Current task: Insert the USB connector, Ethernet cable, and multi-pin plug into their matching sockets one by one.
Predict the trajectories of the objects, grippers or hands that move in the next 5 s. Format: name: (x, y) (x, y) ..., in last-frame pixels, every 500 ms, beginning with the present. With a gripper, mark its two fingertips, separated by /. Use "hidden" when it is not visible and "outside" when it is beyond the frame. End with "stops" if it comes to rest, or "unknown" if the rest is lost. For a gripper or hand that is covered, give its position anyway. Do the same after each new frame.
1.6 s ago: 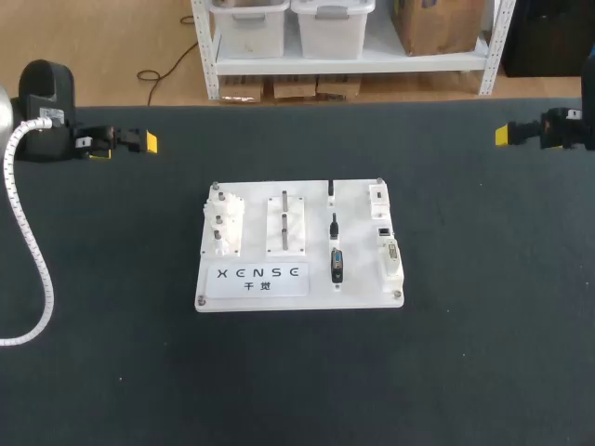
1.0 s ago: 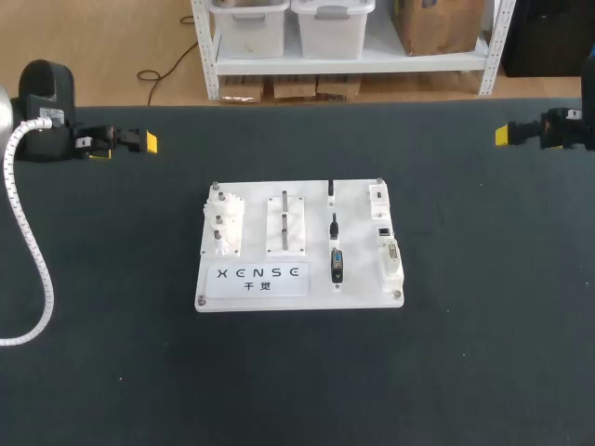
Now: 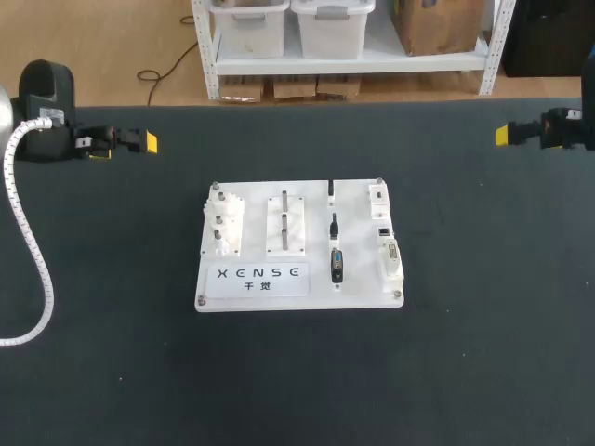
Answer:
robot's right gripper: (499, 139)/(540, 142) (499, 139)/(540, 142) (472, 128)/(514, 128) (365, 141)/(417, 139) (316, 172)/(370, 167) (310, 173)/(364, 167) (313, 178)/(368, 178) (305, 176)/(358, 178) (308, 181)/(360, 183) (329, 190)/(349, 190) (329, 191)/(347, 191)

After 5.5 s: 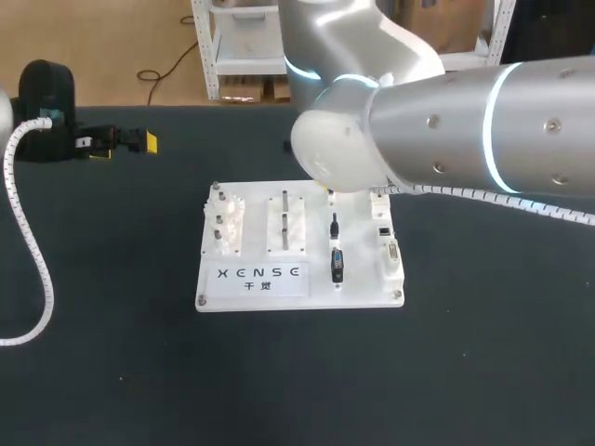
small black USB connector: (331, 187) (349, 170) (377, 182) (380, 187) (380, 189) (379, 189) (381, 191) hidden hidden hidden hidden
robot's right gripper: (331, 187)/(336, 187) (349, 170)/(354, 170) (378, 182)/(383, 182) (384, 189)/(389, 190) (381, 187)/(386, 188) (381, 189)/(386, 189) (383, 193)/(389, 193) (364, 178)/(390, 178) (323, 199)/(379, 199) (321, 223)/(364, 224) (329, 231)/(346, 230)

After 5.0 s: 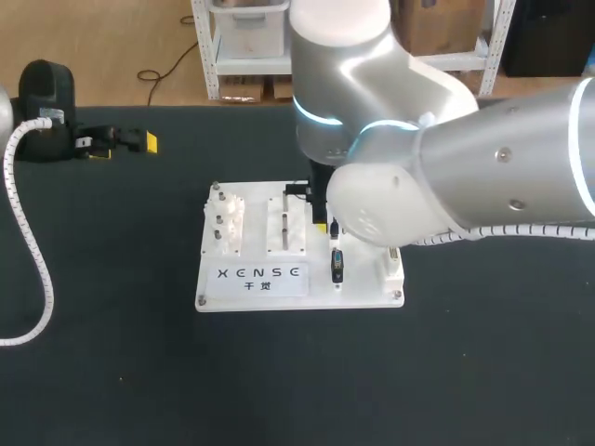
black Ethernet plug: (334, 227) (339, 204) (358, 210) (377, 215) (387, 218) (386, 219) (386, 223) (385, 224) (385, 224) hidden hidden
robot's right gripper: (329, 231)/(346, 230) (337, 207)/(346, 207) (376, 213)/(385, 213) (386, 219)/(395, 219) (385, 220)/(393, 220) (384, 221)/(392, 222) (386, 226)/(394, 226) (363, 206)/(395, 206) (324, 236)/(383, 233) (316, 259)/(373, 254) (332, 266)/(349, 266)

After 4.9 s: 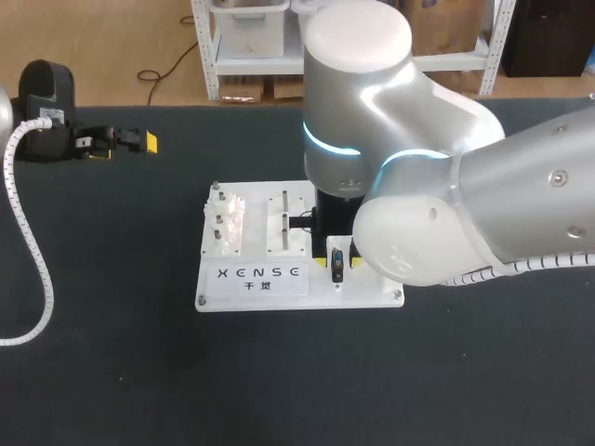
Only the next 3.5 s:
black and blue multi-pin plug: (337, 266) (336, 255) (361, 244) (379, 238) (389, 240) (395, 242) stops
robot's right gripper: (329, 264)/(353, 264) (333, 255)/(343, 255) (352, 234)/(362, 234) (381, 237)/(392, 236) (387, 238)/(398, 237) (391, 241)/(402, 240) stops

